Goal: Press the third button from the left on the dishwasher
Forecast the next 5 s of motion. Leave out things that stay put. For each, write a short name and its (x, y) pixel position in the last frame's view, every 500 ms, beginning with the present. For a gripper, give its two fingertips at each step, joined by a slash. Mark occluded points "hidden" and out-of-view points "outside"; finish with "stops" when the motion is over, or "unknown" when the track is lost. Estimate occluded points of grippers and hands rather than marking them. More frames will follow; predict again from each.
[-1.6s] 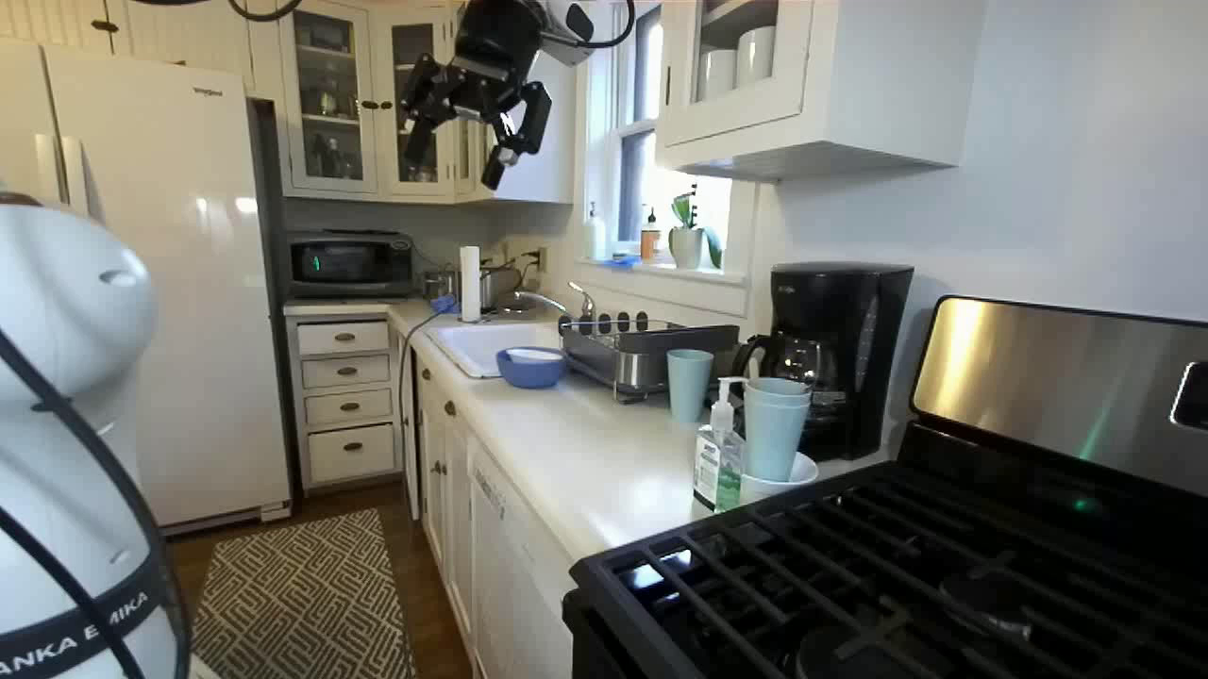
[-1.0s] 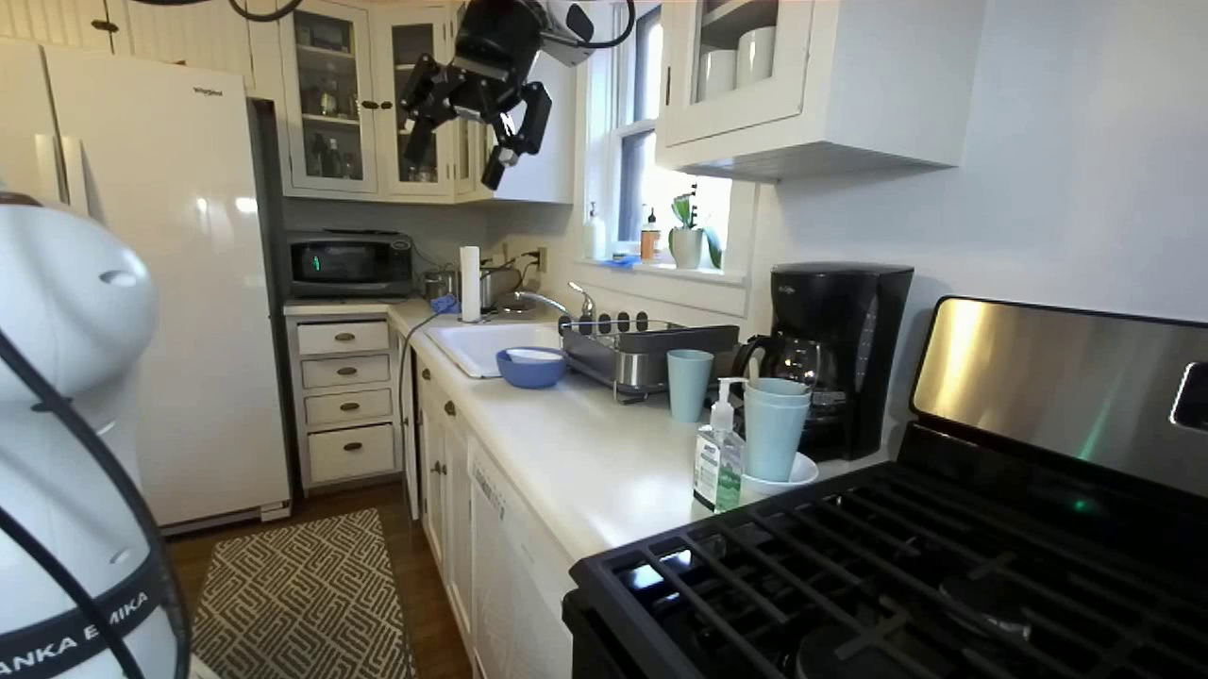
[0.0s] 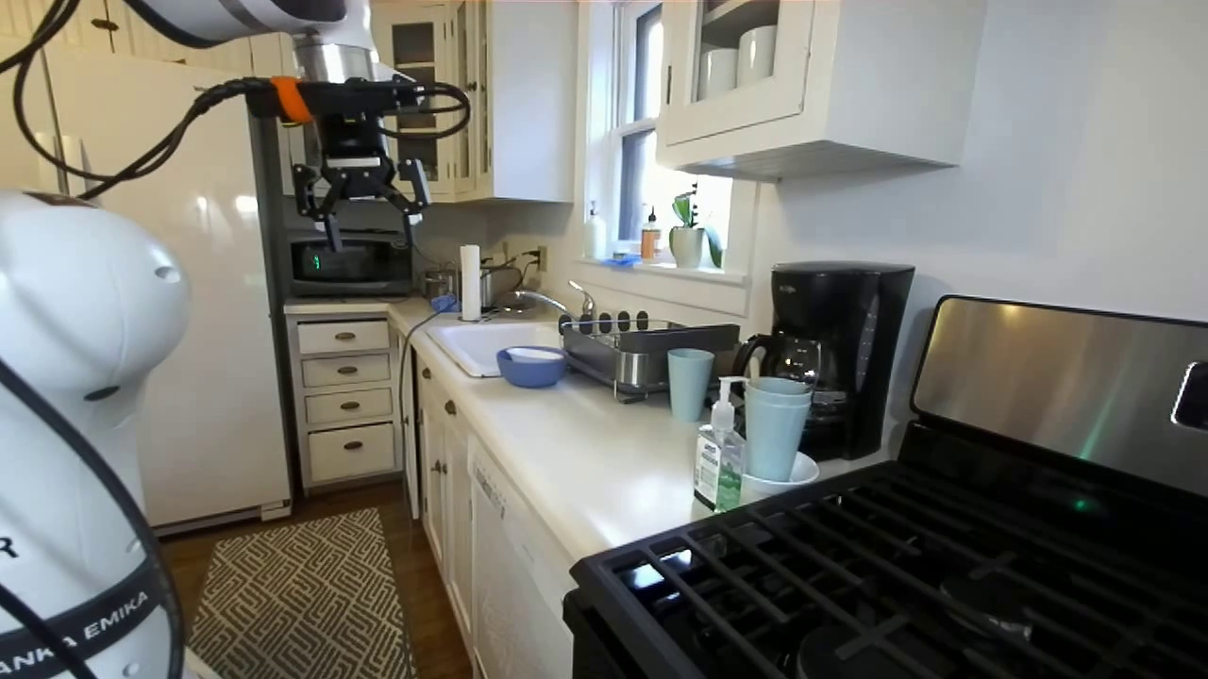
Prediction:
gripper: (415, 245)/(346, 251) (379, 251)/(317, 269) (376, 255)/(328, 286) (408, 301)/(368, 338) (410, 310)/(370, 347) (388, 336)/(346, 373) (368, 370)/(341, 395) (380, 410)/(376, 415) (404, 425)/(403, 426) (403, 428)/(403, 429) (416, 444)/(416, 445)

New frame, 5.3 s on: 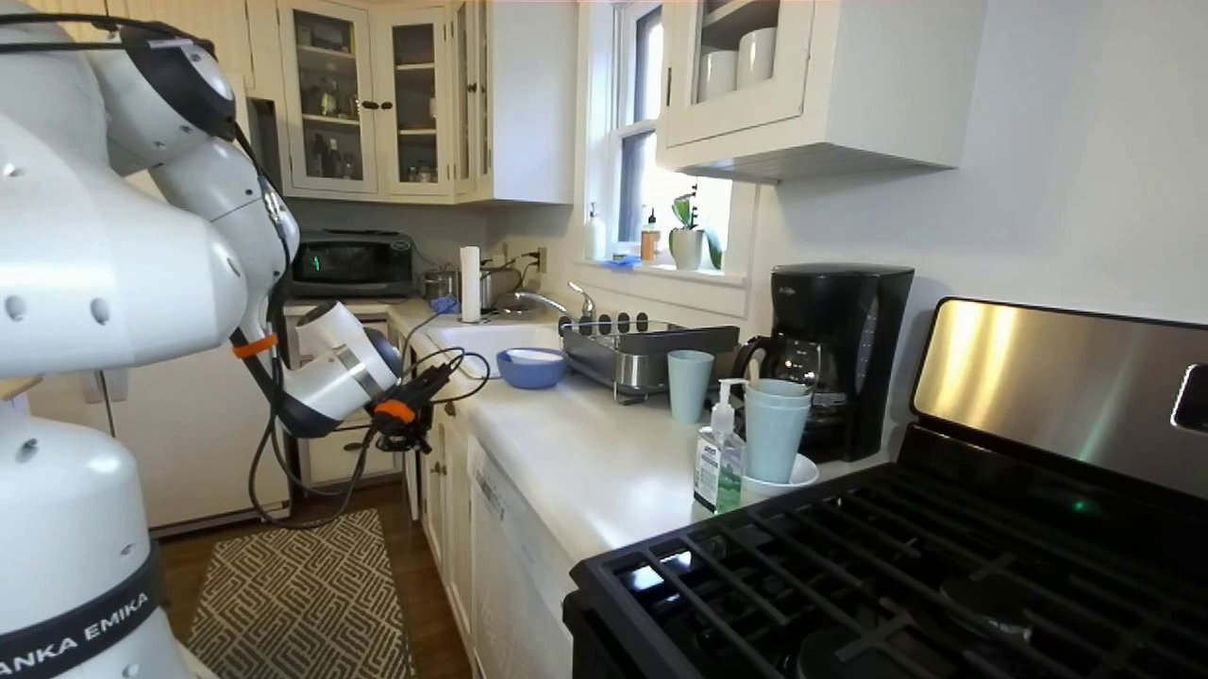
gripper: (424, 448)/(424, 448) (440, 461)/(440, 461) (447, 469)/(447, 469) (448, 468)/(447, 469) (455, 469)/(455, 469) (457, 473)/(457, 473) (462, 473)/(462, 473) stops

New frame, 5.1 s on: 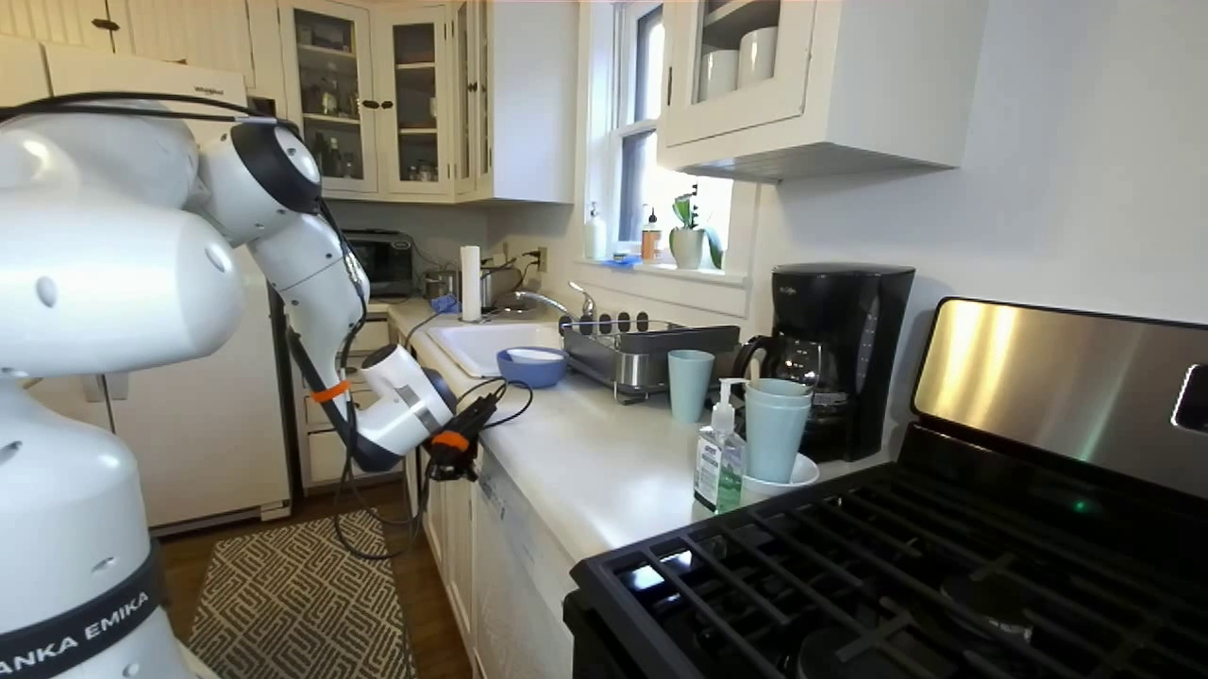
gripper: (470, 476)/(470, 477) (473, 478)/(472, 478) (473, 478)/(473, 479) (474, 478)/(474, 479) (474, 478)/(474, 479) (475, 478)/(475, 478) (475, 478)/(475, 479) (477, 485)/(477, 486) (459, 482)/(458, 483) (402, 430)/(401, 431) (463, 414)/(442, 416)

